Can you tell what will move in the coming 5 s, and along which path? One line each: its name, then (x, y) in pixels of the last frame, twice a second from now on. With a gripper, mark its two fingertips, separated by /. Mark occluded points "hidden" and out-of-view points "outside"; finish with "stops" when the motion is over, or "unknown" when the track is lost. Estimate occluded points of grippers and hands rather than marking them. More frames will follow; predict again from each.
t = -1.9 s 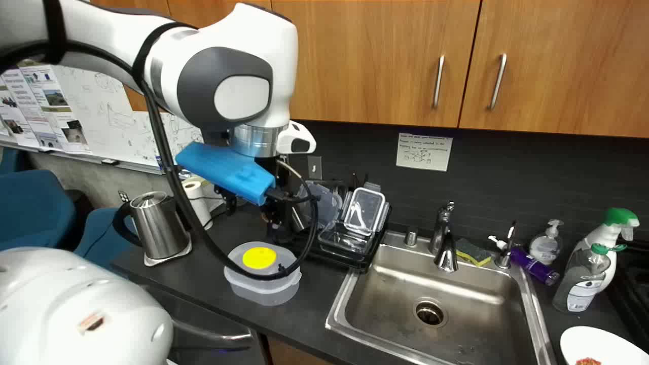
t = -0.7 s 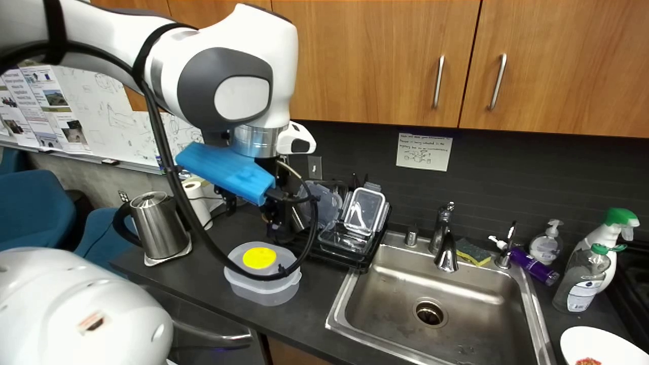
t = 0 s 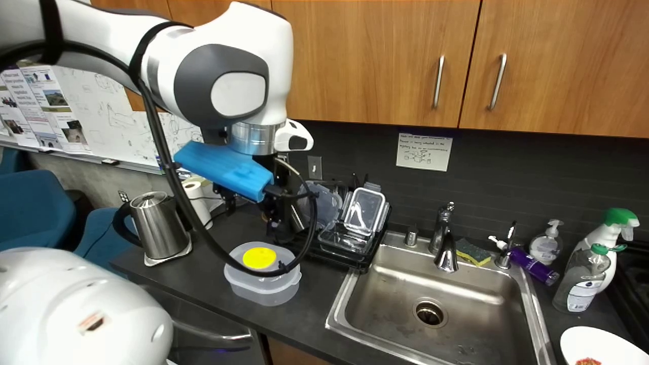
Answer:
gripper: (270, 233)/(233, 215) (270, 234)/(232, 221) (273, 236)/(234, 229) (268, 230)/(231, 229) (274, 220)/(237, 228) (279, 217)/(244, 228) (281, 216)/(246, 228) (279, 211)/(243, 226) (274, 214)/(240, 232) (278, 213)/(250, 234) (279, 211)/(253, 232)

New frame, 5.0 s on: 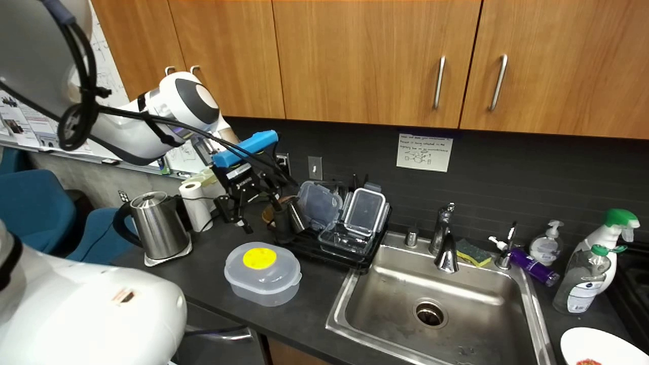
gripper: (279, 211)/(253, 232) (279, 211)/(253, 231) (270, 202)/(251, 223) (253, 193)/(240, 216) (234, 189)/(219, 211) (231, 189)/(214, 211) (230, 190)/(212, 212) (243, 198)/(222, 218) (241, 210)/(216, 229) (253, 208)/(229, 227) (258, 208)/(236, 227)

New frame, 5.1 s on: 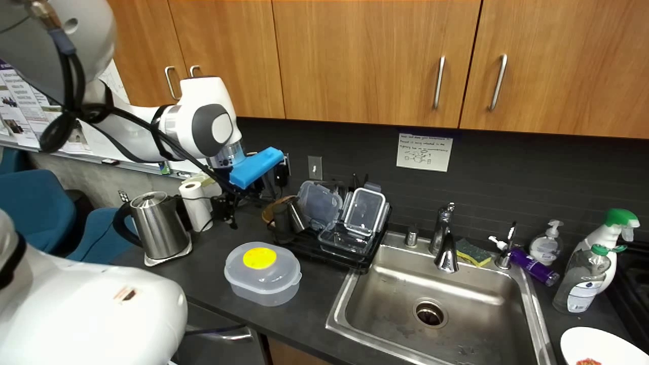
gripper: (258, 208)/(237, 227) (259, 209)/(239, 228) (260, 213)/(241, 231) (258, 214)/(241, 231) (258, 216)/(241, 233) (260, 219)/(243, 235) (263, 222)/(247, 238) (264, 225)/(247, 241) (265, 227)/(248, 243) (266, 231)/(249, 247) (265, 235)/(248, 251)

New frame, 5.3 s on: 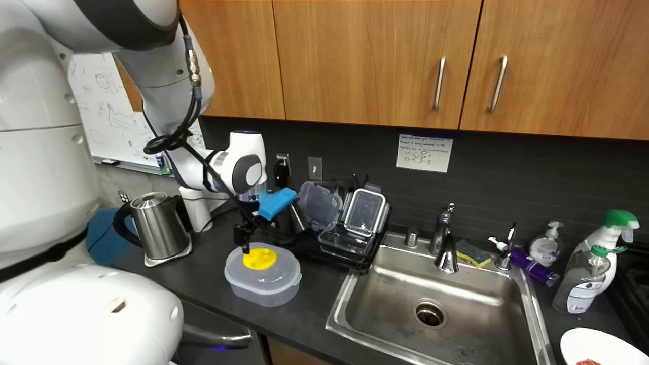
gripper: (265, 237)/(248, 252) (264, 238)/(248, 254) (264, 240)/(246, 256) (263, 240)/(245, 256) (263, 241)/(245, 256) (268, 245)/(249, 260) (271, 249)/(252, 262) (276, 248)/(259, 263) (286, 243)/(275, 259) stops

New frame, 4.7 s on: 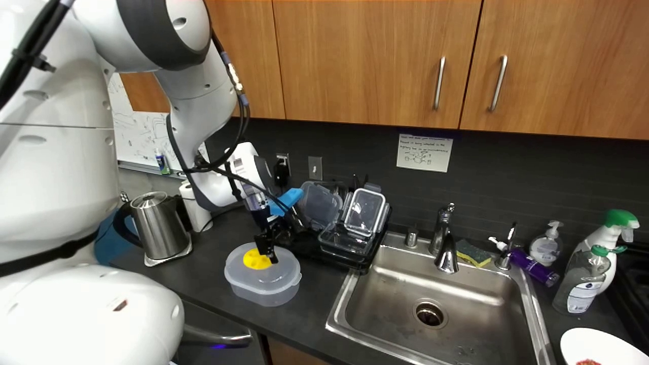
gripper: (289, 245)/(277, 261) (289, 241)/(279, 257) (283, 236)/(275, 253) (272, 238)/(264, 256) (266, 243)/(252, 261) (267, 244)/(251, 261) (269, 246)/(251, 262) (269, 251)/(251, 267) (268, 252)/(258, 262) (268, 252)/(256, 264) (270, 250)/(254, 266)

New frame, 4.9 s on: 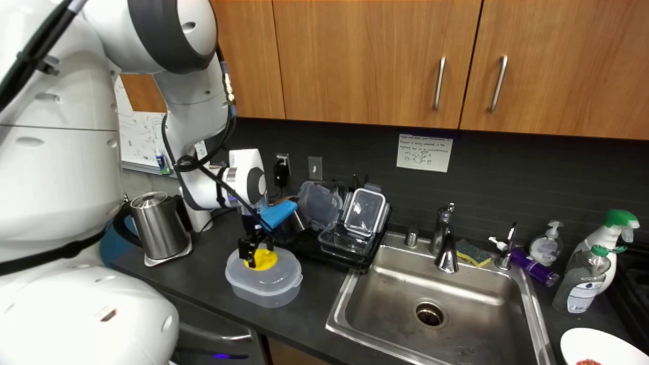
gripper: (270, 250)/(254, 266) (269, 253)/(260, 263) (266, 256)/(264, 259) (268, 255)/(262, 260) (271, 250)/(258, 263) (270, 248)/(255, 264) (268, 250)/(254, 265) (267, 250)/(259, 259) (264, 251)/(264, 252) stops

